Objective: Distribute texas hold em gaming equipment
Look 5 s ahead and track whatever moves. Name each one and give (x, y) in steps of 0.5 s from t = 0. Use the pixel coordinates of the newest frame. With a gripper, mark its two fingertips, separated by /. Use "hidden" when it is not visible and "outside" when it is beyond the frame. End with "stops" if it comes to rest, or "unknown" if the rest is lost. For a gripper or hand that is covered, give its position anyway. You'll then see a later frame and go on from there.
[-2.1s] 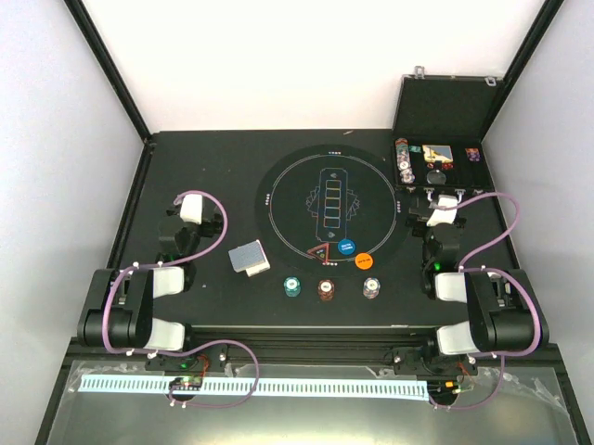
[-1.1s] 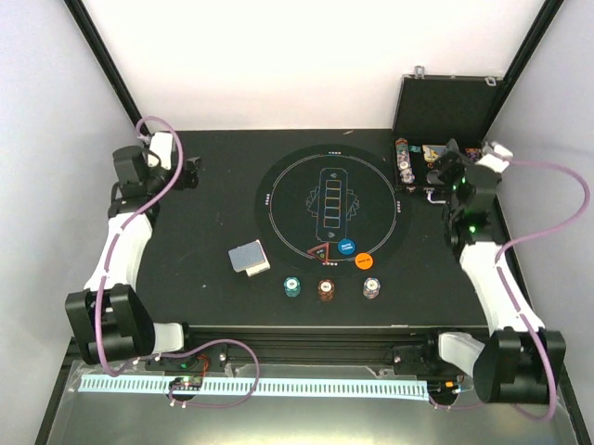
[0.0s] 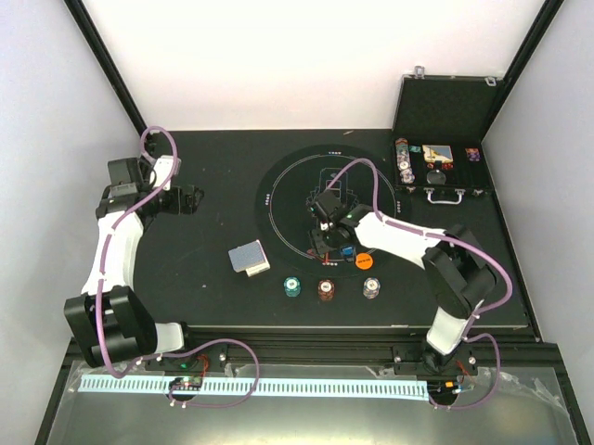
red triangular marker: (320, 252) (320, 252) (320, 252) (319, 251) (305, 240) (278, 220) stops
right gripper: (321, 257)/(317, 239) (321, 259)/(319, 244) (318, 258)/(319, 247) (315, 257)/(318, 245) (302, 247)/(305, 235) (282, 230)/(283, 215) (309, 240)/(312, 224) (341, 255)/(348, 240) (342, 253)/(349, 240) (343, 244)/(351, 237) (344, 238)/(352, 231)

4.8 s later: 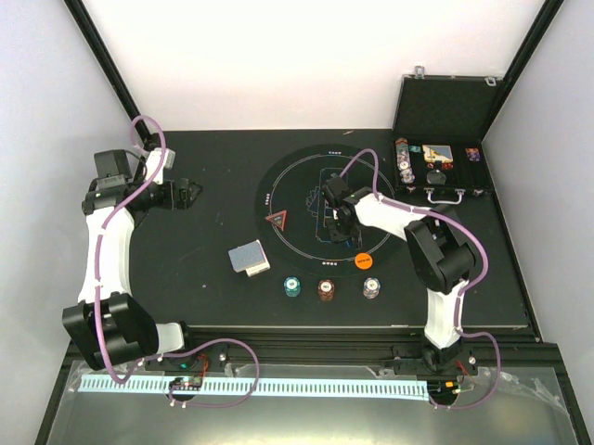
blue round blind button: (347, 241) (351, 224) (335, 172) stops
left gripper: (202, 186)/(199, 196) (202, 186)/(199, 196) (203, 187)/(200, 197) (205, 188)/(201, 197) (206, 193)/(202, 201) (208, 200)/(202, 208) stops
right gripper: (343, 244)/(351, 236) (346, 225)/(355, 220) (331, 168)/(341, 169) (334, 167)/(345, 169) (340, 174)/(353, 176) (330, 242)/(341, 232) (294, 277)/(306, 267) (284, 293)/(299, 282) stops

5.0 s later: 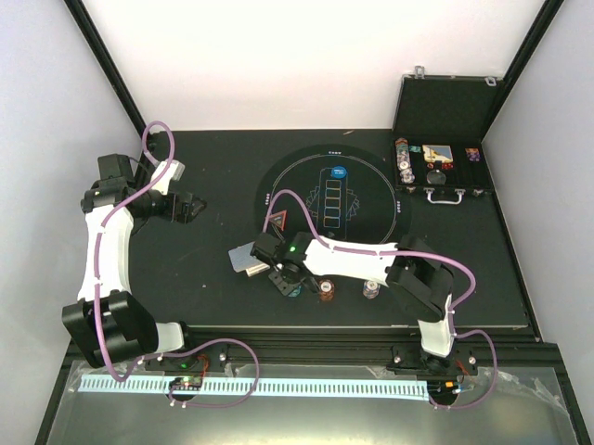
right gripper: (286, 290)/(296, 279) (287, 253)/(297, 242) (288, 237)/(298, 226) (281, 231)/(292, 220) (279, 229)/(291, 218) (279, 240)/(294, 227) (282, 266)/(297, 254) (285, 293)/(300, 281) stops

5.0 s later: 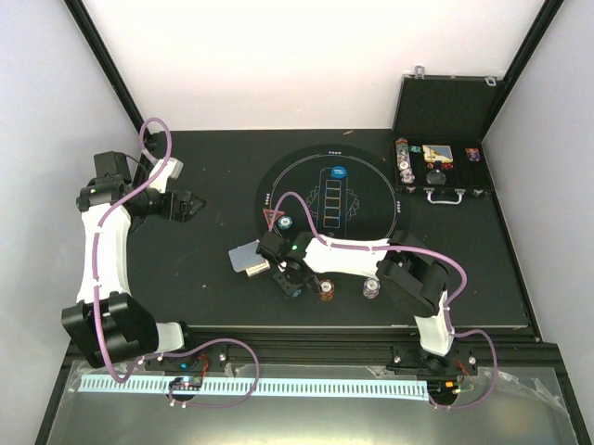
teal poker chips: (292, 286) (294, 287) hidden hidden hidden (329, 184) hidden (329, 184) stops
right gripper: (289, 293)/(300, 282) (289, 288)/(300, 277) (288, 264)/(299, 253) (311, 206)/(323, 199) (323, 183)/(336, 179) (311, 196)/(326, 190) (282, 226)/(295, 216) (278, 290)/(292, 279) (283, 294)/(297, 282) (289, 296)/(302, 283) (289, 297)/(301, 284)

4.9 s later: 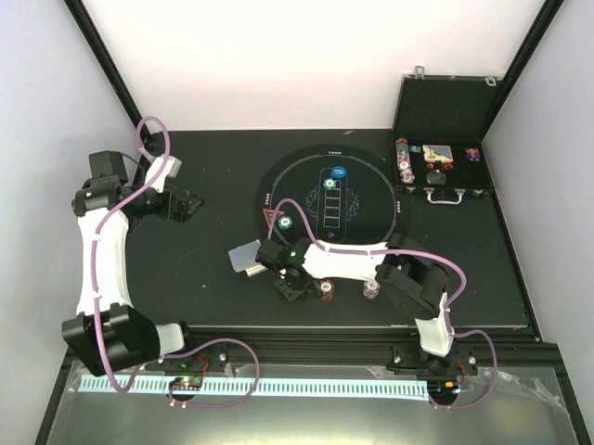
right gripper: (290, 297)/(301, 285) (289, 296)/(300, 284) (289, 296)/(300, 284) (298, 285)/(310, 274) (315, 268)/(327, 258) (332, 250)/(345, 242) (349, 246)/(362, 239) (354, 246)/(369, 238) (325, 262)/(340, 250) (313, 288)/(329, 276) (317, 298)/(332, 285)

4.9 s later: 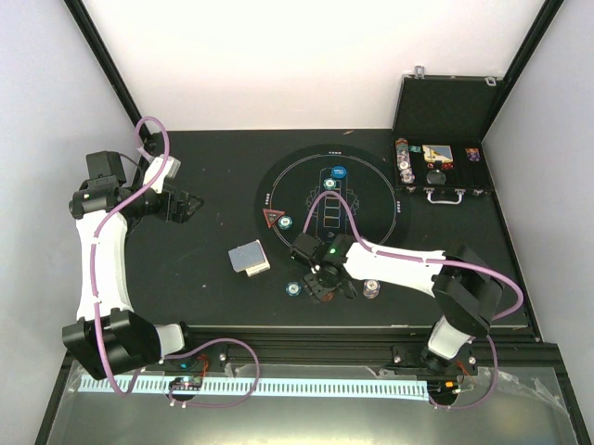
red poker chips: (326, 288) (326, 288) (326, 288) (326, 288) (326, 288) hidden hidden hidden (288, 237) stops
right gripper: (316, 299)/(332, 286) (319, 297)/(332, 285) (318, 294)/(331, 282) (318, 294)/(331, 282) (320, 297)/(332, 285) (317, 291)/(329, 280) (294, 255)/(306, 243) (286, 246)/(298, 236) (283, 245)/(297, 233) (306, 261)/(321, 249) (315, 287)/(331, 274)

